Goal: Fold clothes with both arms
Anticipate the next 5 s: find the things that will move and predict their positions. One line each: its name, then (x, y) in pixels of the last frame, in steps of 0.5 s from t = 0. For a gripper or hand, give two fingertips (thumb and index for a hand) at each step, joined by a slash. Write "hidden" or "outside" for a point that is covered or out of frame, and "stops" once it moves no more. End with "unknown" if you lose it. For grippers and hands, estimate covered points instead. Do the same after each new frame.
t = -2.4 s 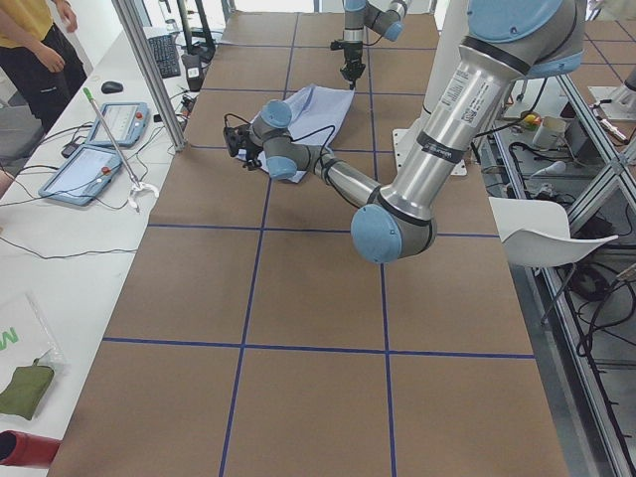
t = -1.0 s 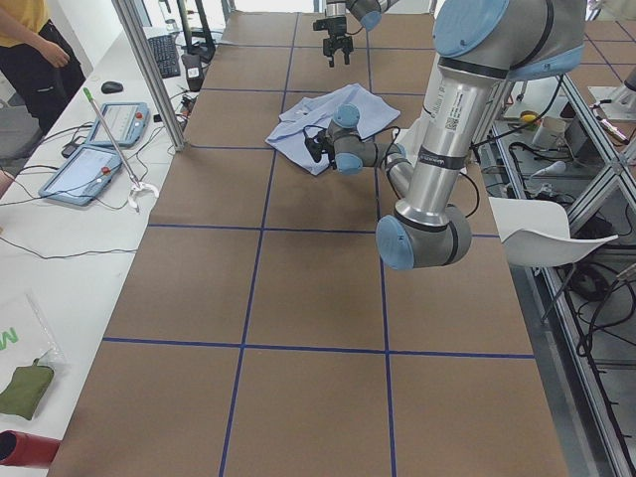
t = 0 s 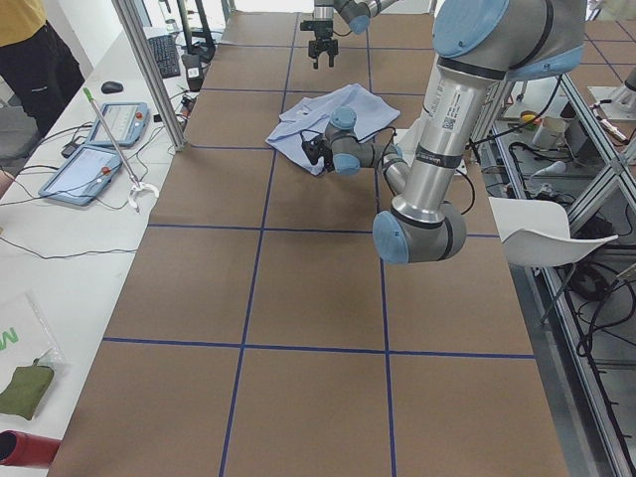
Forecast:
light blue shirt: (330, 126) (326, 128) (323, 131) (319, 133) (307, 140) (294, 148) (289, 151) stops
robot's left gripper: (324, 170)/(318, 159) (319, 169)/(316, 164) (313, 170)/(313, 169) (288, 171)/(288, 171) (236, 168)/(236, 168) (224, 169)/(222, 160) (241, 172)/(238, 152) (253, 182)/(252, 161) stops
robot's right gripper: (317, 70)/(331, 68) (316, 71)/(330, 69) (315, 71)/(329, 69) (312, 72)/(327, 70) (310, 74)/(324, 72) (311, 84)/(324, 82) (322, 112)/(333, 107) (338, 127)/(342, 115) (343, 134)/(341, 117) (343, 136)/(339, 119) (333, 122)/(329, 105)

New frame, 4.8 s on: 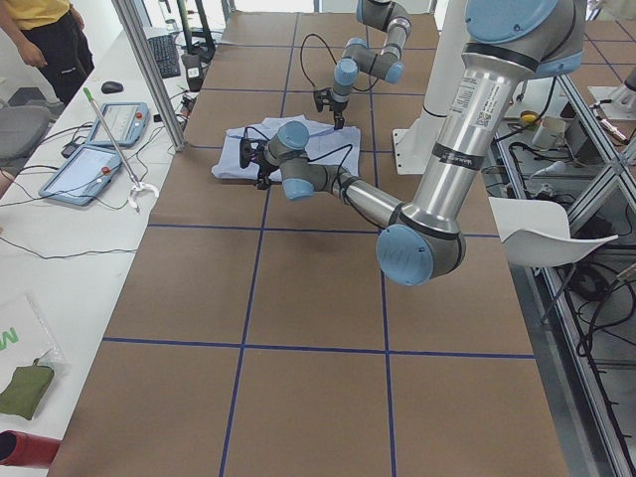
human hand on the left: (45, 61)/(41, 68) (51, 62)/(47, 69) (55, 65)/(51, 73) (54, 71)/(50, 80) (53, 78)/(48, 87) (54, 81)/(49, 90) (67, 69)/(62, 77) (80, 56)/(75, 64) (70, 66)/(65, 74) (57, 78)/(52, 86) (44, 91)/(39, 98)
human hand on the right: (78, 23)/(81, 29) (80, 30)/(85, 36) (82, 36)/(87, 42) (81, 41)/(86, 47) (80, 46)/(85, 52) (82, 49)/(87, 55) (93, 40)/(98, 47) (105, 32)/(110, 39) (99, 35)/(104, 42) (92, 41)/(97, 47) (84, 46)/(89, 52)
robot's right gripper: (337, 130)/(333, 112) (333, 111)/(328, 94) (331, 113)/(326, 96) (321, 131)/(317, 114) (318, 133)/(315, 115) (314, 119)/(310, 103) (312, 107)/(308, 91) (314, 113)/(316, 98) (327, 119)/(340, 112) (342, 122)/(358, 120) (348, 126)/(365, 125)

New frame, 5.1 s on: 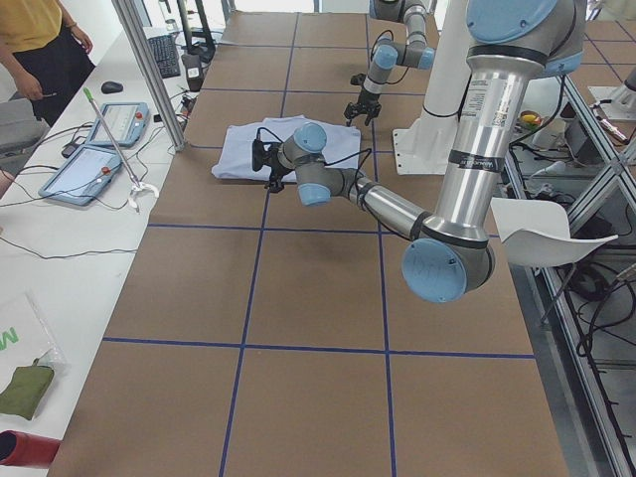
human hand on the left: (42, 93)/(37, 100) (51, 77)/(46, 85) (61, 62)/(56, 70) (68, 60)/(63, 67) (75, 58)/(70, 65) (77, 60)/(72, 67) (78, 63)/(73, 71) (72, 73)/(67, 81) (59, 91)/(54, 100) (51, 94)/(46, 102) outside
human hand on the right: (82, 47)/(87, 53) (87, 41)/(92, 47) (91, 35)/(96, 41) (94, 33)/(99, 40) (96, 32)/(101, 39) (95, 33)/(100, 40) (94, 35)/(99, 42) (90, 41)/(94, 47) (81, 52)/(85, 57) stops
robot's left gripper: (267, 187)/(267, 165) (267, 187)/(267, 165) (267, 187)/(267, 164) (267, 187)/(267, 164) (267, 187)/(267, 164) (267, 186)/(267, 164) (267, 186)/(267, 163) (293, 177)/(287, 152) (337, 175)/(327, 153) (359, 179)/(346, 160) (363, 180)/(348, 165)

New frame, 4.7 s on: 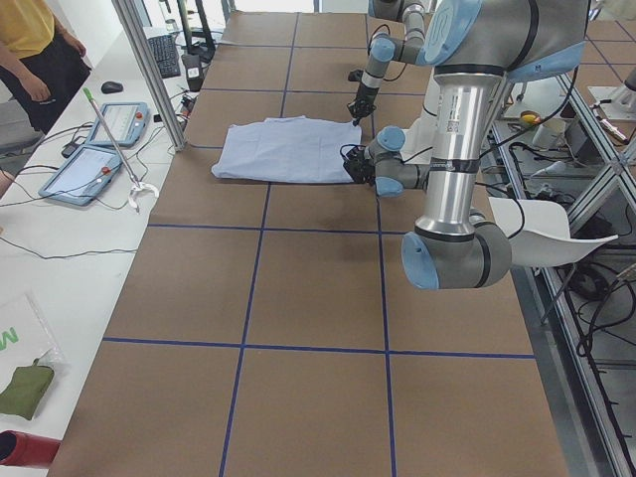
light blue shirt: (289, 151) (289, 151) (289, 151) (289, 151) (289, 151) (298, 152) (306, 153) (302, 154) (295, 156) (288, 160) (281, 161)
human hand on the right: (78, 52)/(82, 58) (82, 50)/(86, 56) (86, 47)/(90, 53) (90, 44)/(95, 49) (100, 31)/(105, 36) outside outside outside outside outside outside
robot's left gripper: (363, 182)/(349, 164) (362, 179)/(348, 165) (358, 179)/(347, 167) (357, 179)/(347, 169) (352, 177)/(352, 176) (357, 164)/(357, 164) (372, 141)/(372, 141) (360, 132)/(360, 132) (324, 134)/(324, 134) (293, 149)/(293, 149) (267, 164)/(267, 164)
robot's right gripper: (355, 126)/(355, 126) (355, 126)/(355, 126) (355, 126)/(355, 126) (355, 126)/(355, 126) (355, 126)/(355, 126) (355, 123)/(355, 123) (359, 106)/(359, 106) (343, 96)/(343, 96) (303, 98)/(304, 98) (269, 114)/(270, 114) (253, 125)/(253, 125)

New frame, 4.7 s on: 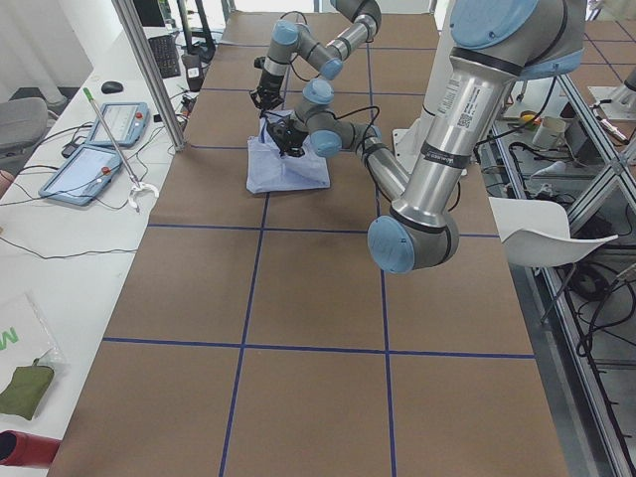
light blue shirt: (286, 161) (278, 162) (272, 162) stops
robot's left gripper: (282, 154)/(282, 154) (261, 169)/(261, 169) (241, 174)/(241, 174) (221, 187)/(215, 175) (215, 189)/(211, 174) (228, 214)/(231, 198) (243, 257)/(252, 240) (250, 283)/(263, 263) (260, 290)/(276, 261) (267, 304)/(281, 273) (264, 302)/(279, 271)
robot's right gripper: (262, 118)/(262, 118) (251, 127)/(251, 127) (247, 132)/(247, 132) (232, 121)/(245, 121) (225, 100)/(244, 99) (244, 65)/(256, 60) (268, 34)/(273, 28) (284, 11)/(284, 3) (296, 6)/outside stops

